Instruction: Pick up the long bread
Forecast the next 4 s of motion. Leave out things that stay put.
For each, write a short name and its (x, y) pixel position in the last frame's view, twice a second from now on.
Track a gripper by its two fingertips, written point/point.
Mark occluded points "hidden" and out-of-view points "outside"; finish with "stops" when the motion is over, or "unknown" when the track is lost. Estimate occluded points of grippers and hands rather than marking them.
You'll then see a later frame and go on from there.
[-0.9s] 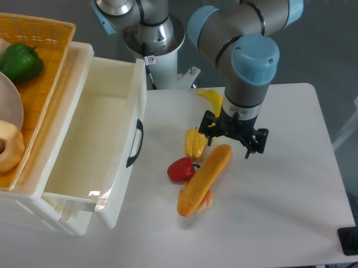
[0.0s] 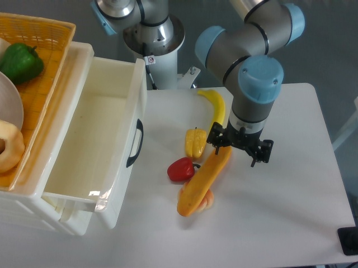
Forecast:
long orange bread: (204, 180) (204, 180) (204, 180) (204, 180) (205, 181) (207, 184) (211, 184) (222, 171) (234, 159)
gripper: (252, 163)/(219, 152) (240, 179)/(209, 166) (228, 190)/(200, 175) (231, 187)/(207, 168) (225, 185)/(203, 167) (214, 178)/(213, 178) (218, 181)/(218, 181) (225, 176)/(225, 176) (241, 153)/(241, 153)

